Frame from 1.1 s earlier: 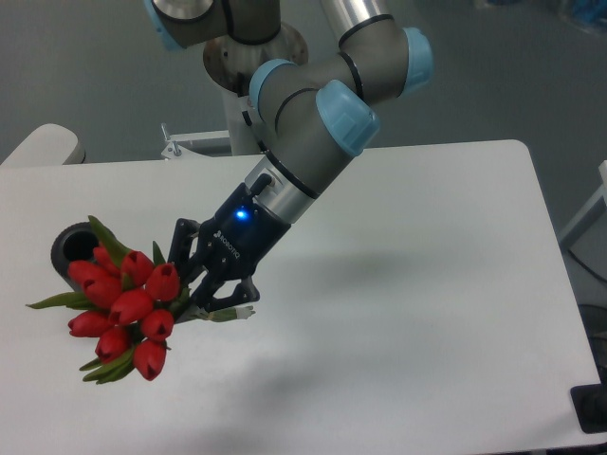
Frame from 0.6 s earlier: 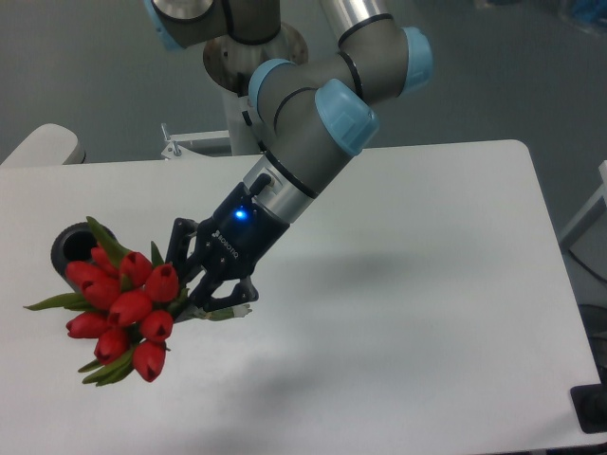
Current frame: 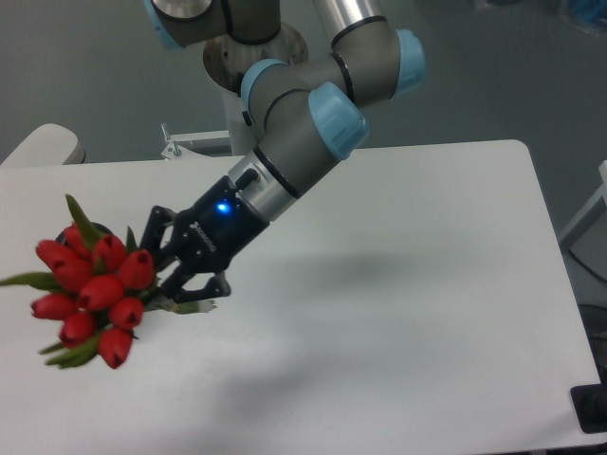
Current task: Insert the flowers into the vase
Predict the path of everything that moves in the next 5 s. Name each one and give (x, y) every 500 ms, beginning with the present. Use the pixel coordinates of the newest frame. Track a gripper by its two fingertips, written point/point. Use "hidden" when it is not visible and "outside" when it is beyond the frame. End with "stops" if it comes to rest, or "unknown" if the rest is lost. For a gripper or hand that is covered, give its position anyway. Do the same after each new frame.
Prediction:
red tulip bouquet: (97, 288) (58, 225) (23, 157) (11, 151) (10, 163) (24, 181) (39, 201) (47, 222) (50, 238) stops
gripper: (146, 312)/(133, 295) (89, 272)/(80, 252) (27, 189)/(20, 168) outside (13, 200)/(9, 183) (37, 221)/(34, 205) (55, 236)/(52, 220) (69, 250)/(62, 222) (95, 266)/(81, 213) (140, 263)/(123, 216) (237, 262)/(207, 223)

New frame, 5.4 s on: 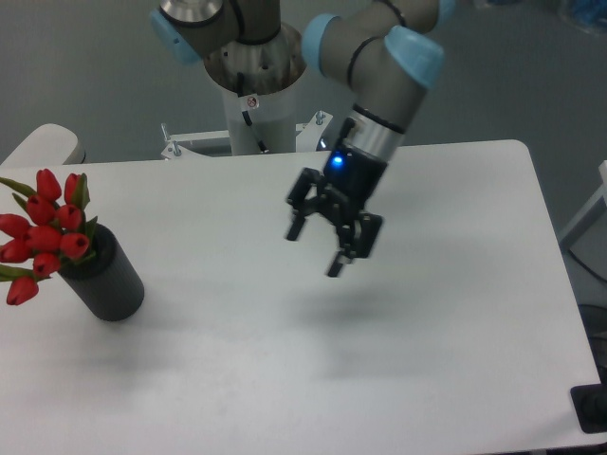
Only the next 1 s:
gripper: (331, 271)/(293, 238) (427, 280)/(384, 249) (453, 271)/(415, 235)

